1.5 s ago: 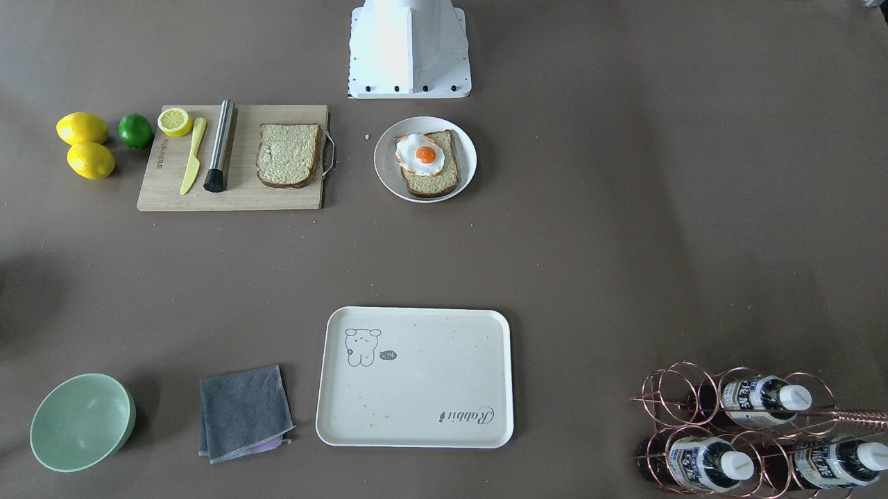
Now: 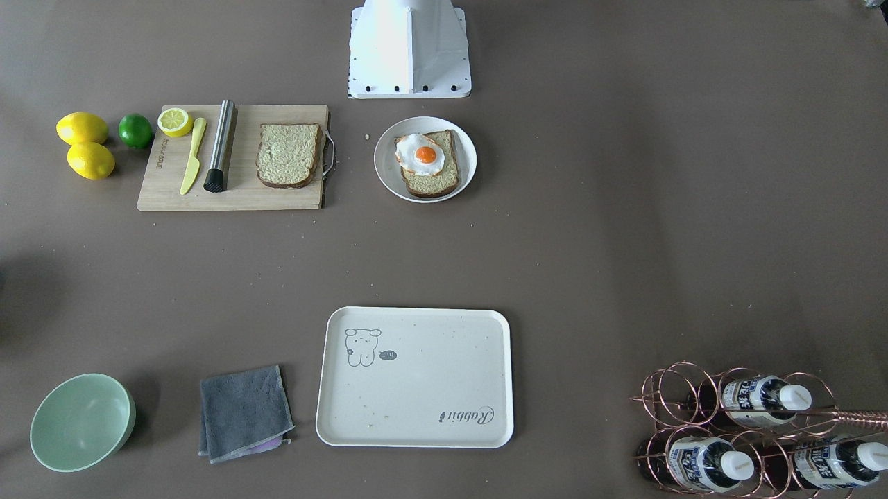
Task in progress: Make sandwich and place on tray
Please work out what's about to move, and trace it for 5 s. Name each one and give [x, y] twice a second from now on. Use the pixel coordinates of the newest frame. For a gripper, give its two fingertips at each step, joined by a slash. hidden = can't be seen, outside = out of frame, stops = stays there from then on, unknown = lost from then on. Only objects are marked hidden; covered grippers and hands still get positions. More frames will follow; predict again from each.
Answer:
robot's left gripper: outside outside outside outside/[864, 192] [789, 210]/[736, 196] [647, 206]/[599, 195] [563, 192]/[517, 182] [541, 186]/[495, 176] stops
robot's right gripper: outside outside outside outside [29, 184]/outside [146, 157]/[96, 161] [234, 140]/[190, 142] [268, 125]/[229, 127] [276, 128]/[249, 131] [277, 132]/[252, 135] [278, 132]/[258, 135]

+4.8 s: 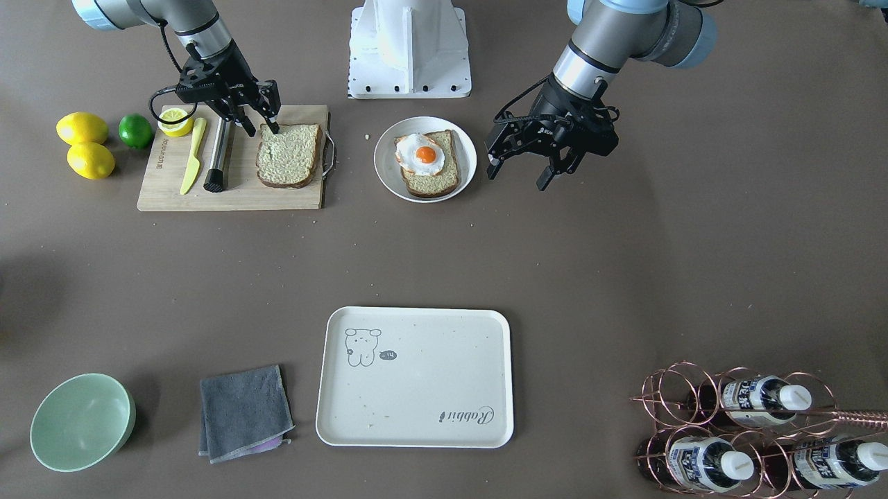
plain bread slice: [289, 154] [295, 151] [302, 148] [319, 145] [361, 145] [403, 144] [431, 145] stops
robot's left gripper: [538, 187]/[492, 177] [537, 187]/[491, 176] [536, 186]/[491, 174] [536, 184]/[490, 172] [535, 184]/[489, 172] [534, 184]/[489, 172] [534, 184]/[488, 172] [534, 185]/[488, 173] [535, 183]/[491, 173] [527, 174]/[484, 167] [507, 157]/[467, 151]
robot's right gripper: [277, 133]/[255, 136] [273, 132]/[266, 133] [270, 125]/[267, 125] [303, 113]/[301, 114] [379, 108]/[377, 109] [404, 118]/[402, 118] [407, 121]/[405, 121] [410, 125]/[388, 132] [367, 168]/[320, 176] [256, 217]/[198, 221] [189, 229]/[128, 233]

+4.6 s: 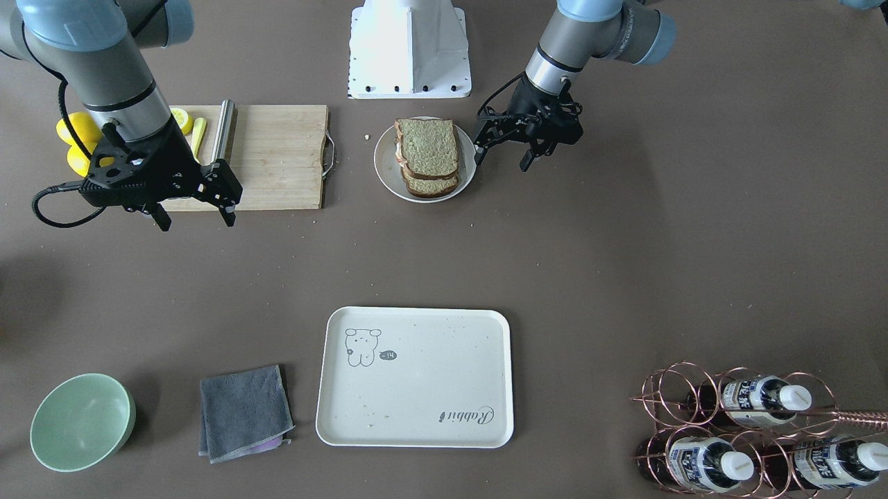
plain bread slice: [427, 148] [427, 148] [427, 148] [426, 148] [420, 148] [422, 163] [423, 215] [425, 270] [418, 318] [404, 359] [404, 360]
white round plate: [425, 159] [425, 159] [425, 159] [423, 160] [419, 161] [420, 178] [424, 231] [428, 288] [422, 335] [408, 374] [409, 374]
bread slice with fried egg: [429, 164] [429, 164] [429, 164] [427, 164] [421, 166] [423, 184] [426, 237] [430, 294] [424, 342] [411, 381] [411, 380]
robot's left gripper: [521, 169]/[480, 162] [503, 155]/[464, 149] [489, 156]/[469, 153] [481, 157]/[464, 154] [467, 158]/[466, 158] [473, 173]/[472, 173] [483, 207]/[482, 207] [493, 259]/[492, 259] [489, 330]/[488, 331] [473, 352]/[472, 353] [469, 346]/[460, 347]
robot's right gripper: [231, 223]/[172, 227] [180, 229]/[120, 234] [170, 229]/[110, 234] [169, 229]/[109, 234] [169, 229]/[109, 235] [163, 229]/[103, 235] [131, 227]/[69, 236] [52, 216]/outside outside outside outside

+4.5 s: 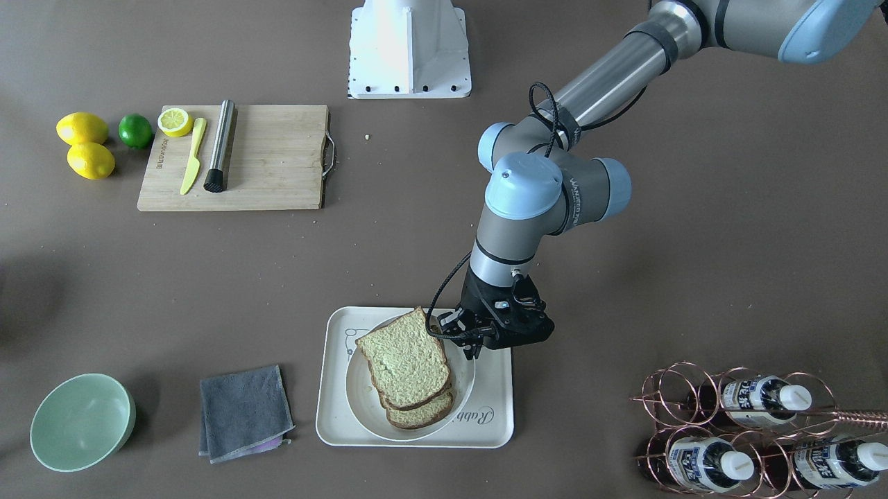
robot's left gripper: [474, 352]/[472, 353] [469, 346]/[461, 347] [507, 319]/[459, 318] [541, 251]/[490, 246] [638, 218]/[582, 209] [858, 198]/[797, 185] outside outside stops

